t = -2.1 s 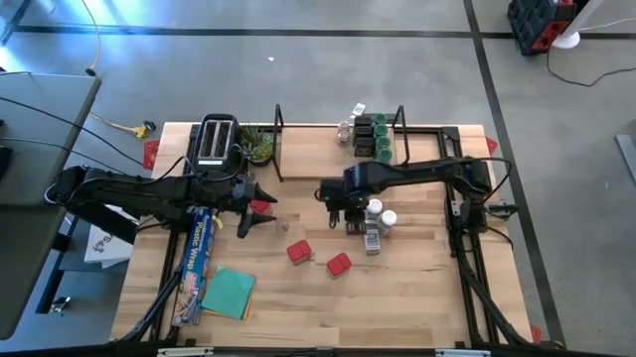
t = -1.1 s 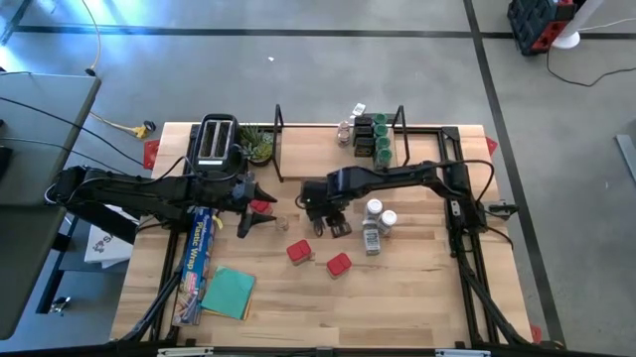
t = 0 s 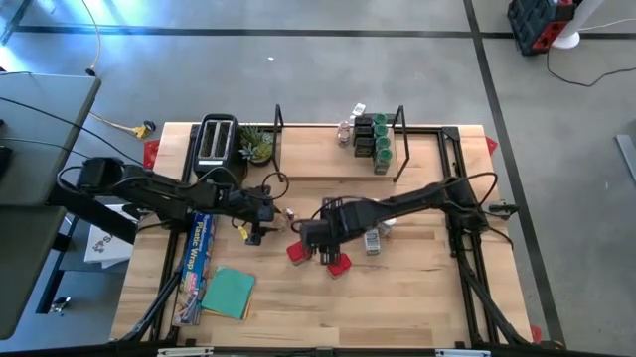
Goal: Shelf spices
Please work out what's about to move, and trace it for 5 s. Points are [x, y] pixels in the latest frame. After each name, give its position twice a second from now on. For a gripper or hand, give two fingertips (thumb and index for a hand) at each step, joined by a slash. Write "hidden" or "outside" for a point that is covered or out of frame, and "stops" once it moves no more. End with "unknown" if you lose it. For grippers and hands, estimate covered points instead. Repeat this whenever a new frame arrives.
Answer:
small clear spice jar: [282, 224] [283, 219] [284, 212] [306, 186] [332, 157] [339, 150] [340, 149] [340, 149] hidden hidden hidden
robot's left gripper: [280, 214]/[278, 229] [285, 217]/[284, 231] [285, 211]/[285, 221] [328, 170]/[328, 181] [339, 148]/[341, 159] [341, 141]/[345, 154] [329, 121]/[332, 137] [259, 103]/[264, 123] [242, 127]/[248, 145] [238, 134]/[244, 151] [238, 134]/[244, 151]
robot's right gripper: [323, 240]/[324, 223] [322, 243]/[326, 226] [344, 235]/[351, 219] [354, 230]/[364, 215] [355, 232]/[365, 217] [355, 232]/[365, 216] [349, 216]/[358, 201] [317, 171]/[323, 159] [333, 149]/[335, 148] [339, 147]/[339, 147] [344, 149]/[344, 149]

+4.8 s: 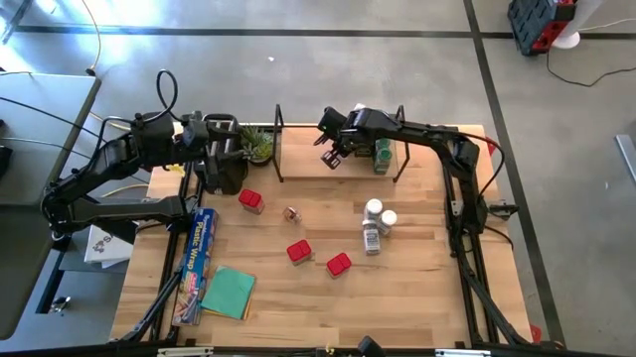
small clear spice jar: [291, 215] [291, 215] [291, 215] [291, 215] [291, 215] hidden hidden hidden [319, 198] [323, 206] [325, 207]
robot's left gripper: [238, 134]/[244, 151] [238, 134]/[244, 151] [241, 141]/[244, 159] [270, 192]/[266, 210] [295, 212]/[289, 228] [293, 208]/[284, 221] [293, 208]/[288, 217] [310, 176]/[308, 188] [328, 201]/[324, 211] [323, 199]/[321, 210] [328, 205]/[325, 215]
robot's right gripper: [341, 149]/[341, 149] [344, 148]/[344, 148] [336, 150]/[336, 150] [338, 228]/[338, 228] [353, 234]/[353, 234] [355, 240]/[355, 240] [356, 241]/[356, 241] [366, 248]/[366, 248] [356, 249]/[356, 249] [332, 230]/[332, 230] [325, 216]/[325, 216]

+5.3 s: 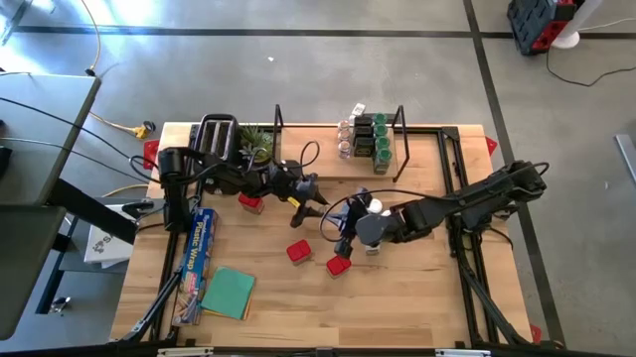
small clear spice jar: [326, 210] hidden hidden hidden hidden hidden hidden hidden [344, 165] stops
robot's left gripper: [328, 207]/[325, 217] [329, 202]/[325, 216] [297, 187]/[296, 204] [286, 188]/[286, 206] [285, 190]/[286, 207] [285, 190]/[286, 207] [285, 190]/[286, 207] [285, 190]/[286, 207] [286, 195]/[286, 212] [275, 210]/[276, 228] [275, 208]/[277, 225]
robot's right gripper: [327, 217]/[327, 217] [331, 216]/[333, 213] [320, 220]/[327, 206] [321, 213]/[329, 201] [322, 207]/[327, 199] [338, 168]/[345, 162] [340, 163]/[349, 156] [339, 159]/[348, 152] [323, 181]/[329, 168] [343, 258]/[341, 243] [365, 204]/[375, 195]

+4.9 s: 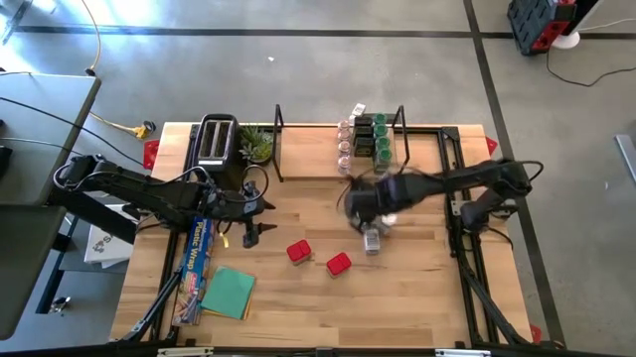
white-capped spice bottle: hidden [373, 211] [370, 212] [367, 212] [365, 213] [359, 207] [337, 175] [315, 144] [326, 135] [333, 136] [333, 136]
robot's right gripper: [361, 209]/[369, 198] [368, 206]/[379, 197] [347, 205]/[356, 196] [352, 211]/[354, 197] [363, 214]/[366, 197] [360, 216]/[364, 202] [342, 202]/[346, 191] [319, 146]/[323, 135] [327, 133]/[329, 123] stops

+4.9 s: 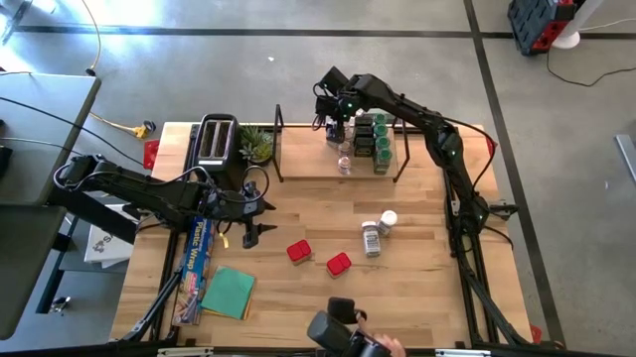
white-capped spice bottle: [333, 136] [333, 136] [333, 136] [329, 131] [328, 130] [327, 128] stops
human hand: [353, 332]/[360, 316] outside outside [355, 343]/[364, 330] [352, 337]/[361, 323] outside outside outside outside outside outside
robot's right gripper: [328, 132]/[330, 118] [321, 123]/[325, 111] [336, 128]/[339, 124] [331, 126]/[333, 123] [330, 120]/[331, 115] [325, 111]/[328, 107] [322, 110]/[332, 105] [313, 115]/[321, 109] [333, 118]/[341, 109] [347, 134]/[350, 131] [346, 135]/[346, 135]

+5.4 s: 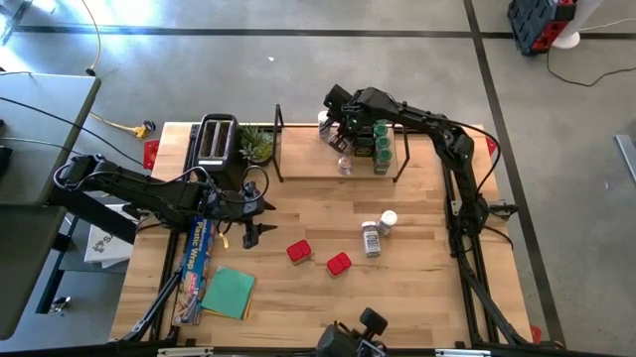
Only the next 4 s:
robot's right gripper: [345, 135]/[345, 135] [347, 134]/[347, 134] [345, 133]/[345, 133] [340, 125]/[340, 125] [335, 195]/[335, 195] [380, 224]/[384, 216] [403, 227]/[408, 209] [396, 227]/[404, 211] [384, 227]/[393, 212]

